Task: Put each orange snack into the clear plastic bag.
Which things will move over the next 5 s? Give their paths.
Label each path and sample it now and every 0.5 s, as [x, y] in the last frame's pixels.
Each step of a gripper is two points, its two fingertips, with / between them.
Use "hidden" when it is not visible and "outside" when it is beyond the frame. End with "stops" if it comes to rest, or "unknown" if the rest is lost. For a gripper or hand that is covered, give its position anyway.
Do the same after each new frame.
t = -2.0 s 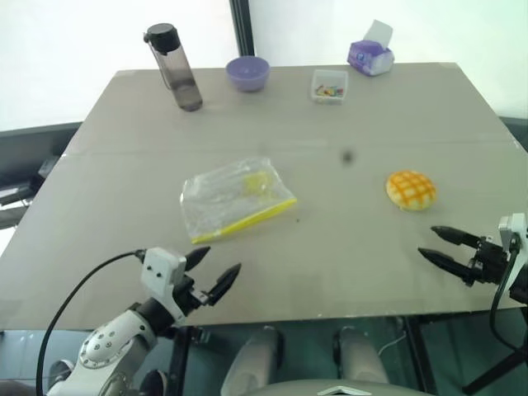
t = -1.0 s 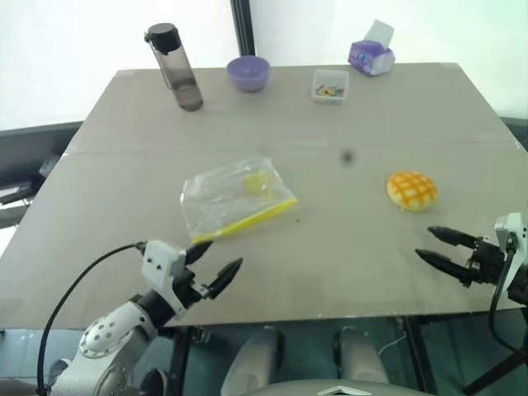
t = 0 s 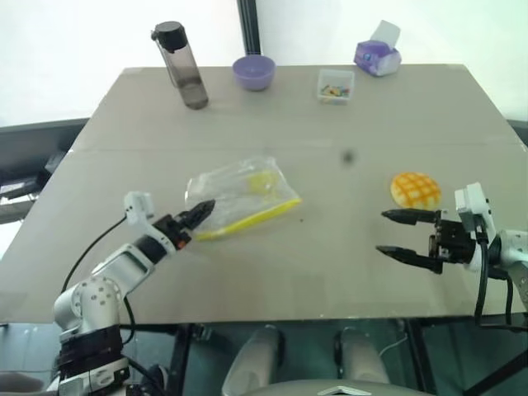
clear plastic bag with yellow zipper: [240, 198] [265, 205] [295, 214] [300, 216] [299, 215] [301, 200] [303, 153] [299, 153] [299, 153] [298, 153] [294, 158]
round orange bun: [416, 191] [413, 191] [409, 189] [408, 189] [408, 188] [407, 188] [407, 186] [407, 185] [404, 184] stops
left gripper: [212, 203]/[215, 200] [238, 212]/[242, 209] [265, 226]/[269, 224] [270, 230]/[273, 229] [271, 232]/[274, 231] [265, 221]/[268, 220] [280, 184]/[285, 189] [275, 169]/[279, 177] [272, 170]/[276, 177] [272, 172]/[276, 181] [270, 167]/[276, 188]
right gripper: [381, 214]/[375, 247] [364, 203]/[356, 234] [345, 193]/[336, 220] [342, 195]/[336, 216] [342, 202]/[343, 214] [344, 185]/[346, 191] [346, 153]/[344, 157] [340, 147]/[338, 152] [338, 147]/[335, 152] stops

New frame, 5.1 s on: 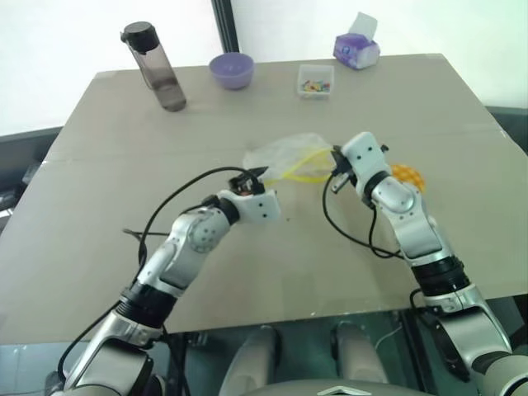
clear plastic bag with yellow zipper: [294, 159] [292, 160] [291, 159] [291, 156] [294, 155] [300, 159] [302, 163] [305, 159] stops
round orange bun: [401, 182] [401, 182] [401, 182] [401, 182] [401, 182] [401, 182] [401, 183] [401, 185] [399, 185] [375, 182] [346, 187]
left gripper: [269, 167]/[276, 190] [272, 171]/[277, 185] [275, 174]/[277, 177] [272, 171]/[274, 174] [276, 170]/[277, 173] [286, 172]/[287, 175] [290, 175]/[291, 177] [287, 175]/[288, 177] [288, 175]/[289, 177] stops
right gripper: [334, 146]/[331, 151] [332, 146]/[328, 150] [332, 144]/[327, 150] [344, 140]/[330, 156] [341, 151]/[331, 161] [330, 155]/[321, 170] [359, 155]/[337, 183] [427, 152]/[393, 173] [409, 185]/[402, 191] [387, 185]/[384, 187] [360, 188]/[356, 191]

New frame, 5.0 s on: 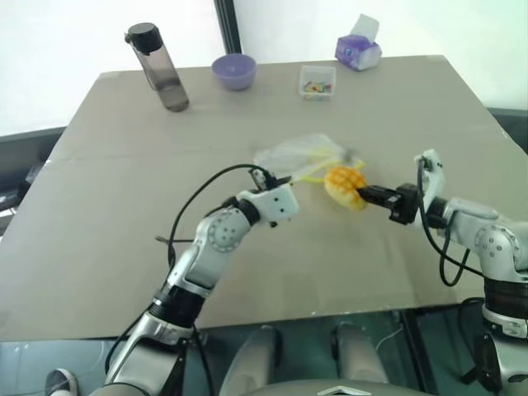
clear plastic bag with yellow zipper: [307, 160] [308, 164] [303, 168] [302, 167] [300, 165] [300, 162] [310, 155] [333, 157] [335, 165] stops
round orange bun: [346, 187] [334, 168] [318, 163] [319, 169] [318, 171] [318, 169] [327, 159] [339, 165] [339, 175] stops
left gripper: [291, 176]/[292, 178] [302, 186]/[303, 189] [309, 187]/[310, 190] [301, 181]/[302, 184] [292, 177]/[294, 182] [286, 173]/[288, 178] [283, 162]/[285, 168] [291, 140]/[292, 146] [304, 149]/[306, 154] [311, 149]/[313, 154] [312, 150]/[313, 156]
right gripper: [360, 188]/[356, 191] [346, 167]/[344, 171] [331, 169]/[329, 173] [340, 166]/[334, 177] [351, 165]/[342, 181] [362, 162]/[351, 177] [367, 153]/[364, 161] [388, 129]/[386, 137] [362, 135]/[359, 155] [324, 140]/[323, 161] [318, 146]/[318, 164]

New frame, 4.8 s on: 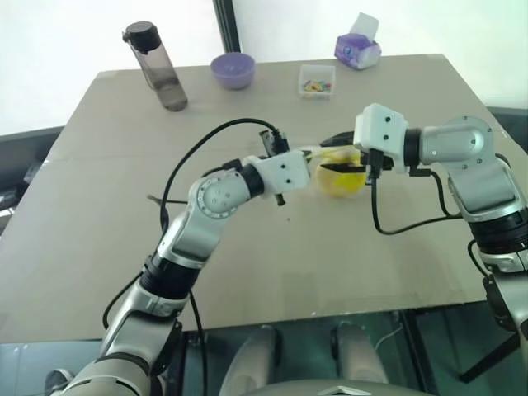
clear plastic bag with yellow zipper: [337, 168] [337, 168] [336, 167] [336, 161] stops
round orange bun: [341, 176] [340, 175] [341, 174] [347, 171] stops
left gripper: [311, 151]/[313, 157] [314, 149]/[314, 155] [310, 150]/[311, 156] [303, 152]/[304, 159] [315, 143]/[320, 163] [318, 135]/[325, 160] [319, 138]/[323, 150] [320, 140]/[322, 145] stops
right gripper: [319, 144]/[319, 165] [317, 148]/[317, 163] [320, 151]/[320, 157] [334, 146]/[334, 151] [336, 144]/[335, 149] [332, 142]/[331, 148] [327, 141]/[327, 147] [327, 139]/[327, 146] [329, 139]/[329, 144] [332, 136]/[331, 149] [327, 137]/[326, 151]

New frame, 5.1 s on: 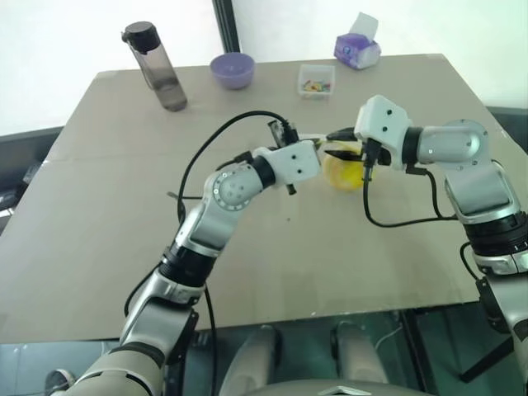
clear plastic bag with yellow zipper: [337, 159] [338, 159] [338, 160] [338, 160] [338, 160] [339, 161] [341, 162] [335, 160] [335, 160] [330, 171] [329, 177]
left gripper: [320, 139]/[322, 144] [320, 139]/[321, 144] [319, 139]/[321, 144] [320, 139]/[321, 144] [320, 139]/[322, 144] [320, 139]/[321, 144] [320, 139]/[321, 144] [297, 134]/[298, 139] [294, 140]/[296, 147] [285, 186]/[294, 202] [281, 201]/[298, 229]
right gripper: [326, 137]/[324, 151] [325, 140]/[325, 146] [327, 139]/[326, 144] [328, 137]/[327, 144] [329, 135]/[327, 146] [331, 136]/[331, 144] [336, 138]/[336, 143] [374, 131]/[374, 136] [388, 134]/[387, 140] [392, 171]/[386, 187] [398, 187]/[388, 215]

